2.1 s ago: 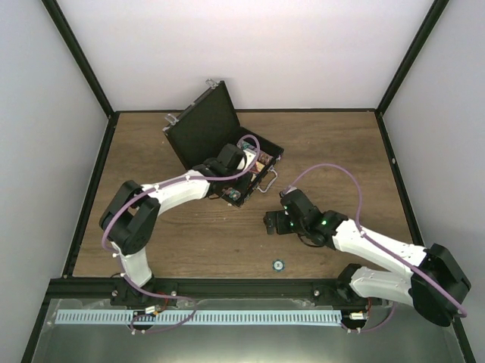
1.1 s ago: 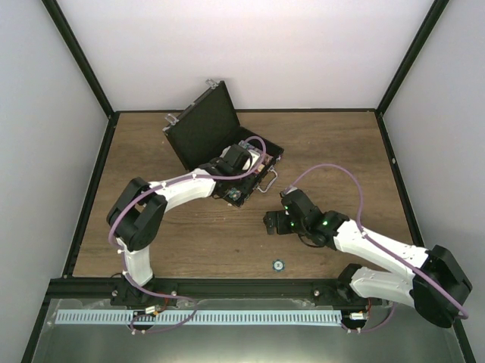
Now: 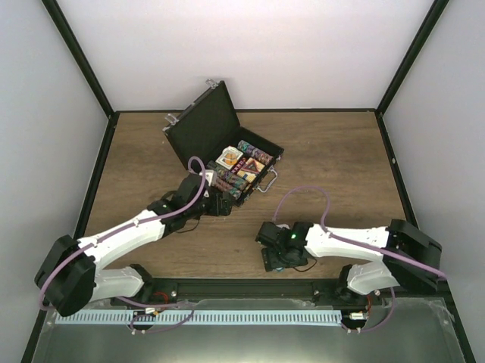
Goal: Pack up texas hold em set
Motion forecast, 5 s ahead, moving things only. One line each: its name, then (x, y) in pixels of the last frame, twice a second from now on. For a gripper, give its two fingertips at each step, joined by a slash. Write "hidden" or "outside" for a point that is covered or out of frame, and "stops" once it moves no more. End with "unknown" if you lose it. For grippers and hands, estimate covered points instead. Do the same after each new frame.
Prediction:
robot's left gripper: (212, 197)/(235, 199) (212, 198)/(235, 200) (215, 200)/(238, 201) (223, 212)/(241, 211) (241, 223)/(251, 221) (251, 228)/(257, 226) (257, 232)/(259, 232) (259, 233)/(259, 233) (251, 185)/(251, 185) (241, 184)/(241, 184) (243, 188)/(243, 188)
robot's right gripper: (267, 264)/(291, 260) (269, 266)/(287, 263) (271, 267)/(284, 265) (269, 264)/(281, 261) (254, 247)/(266, 243) (248, 240)/(260, 236) (248, 239)/(260, 235) (249, 239)/(261, 235) (257, 222)/(285, 218) (268, 219)/(294, 219) (266, 220)/(292, 220)

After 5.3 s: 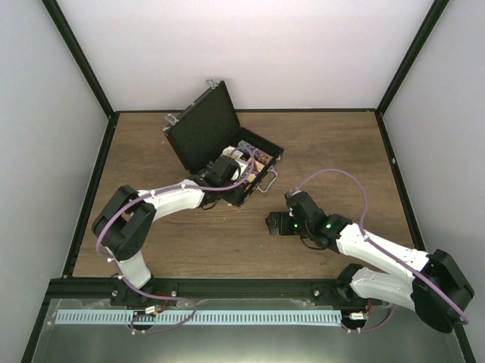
black poker case with hinged lid: (223, 146) (223, 146) (223, 146) (226, 150) (232, 156) (238, 162) stops
robot's left gripper: (234, 182)/(244, 188) (189, 135)/(214, 138) (152, 134)/(168, 125) (188, 138)/(199, 136) (217, 170)/(232, 177) (197, 151)/(219, 155) (197, 165)/(218, 167) (198, 166)/(219, 169) (199, 165)/(218, 168) (195, 162)/(216, 165) (204, 136)/(226, 138)
robot's right gripper: (266, 220)/(292, 219) (267, 219)/(292, 219) (268, 216)/(293, 216) (268, 216)/(294, 216) (269, 214)/(294, 218) (251, 192)/(273, 200) (251, 198)/(263, 202) (250, 200)/(255, 202) (249, 201)/(249, 201) (259, 198)/(268, 200) (282, 163)/(299, 169)

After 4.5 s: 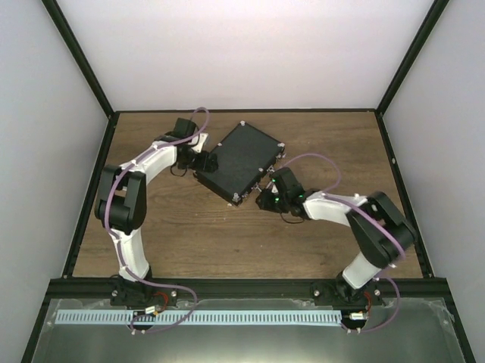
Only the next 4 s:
robot's left gripper: (195, 163)/(217, 166) (204, 136)/(225, 138) (214, 132)/(233, 134) (219, 136)/(237, 137) (222, 137)/(240, 139) (222, 142)/(240, 143) (222, 143)/(240, 145) (187, 137)/(209, 136) (117, 181)/(140, 169)
robot's right gripper: (257, 200)/(265, 201) (283, 165)/(299, 171) (277, 150)/(293, 155) (287, 158)/(294, 161) (284, 162)/(291, 164) (282, 162)/(288, 165) (280, 161)/(282, 162) (293, 161)/(308, 166) (325, 168)/(349, 175)

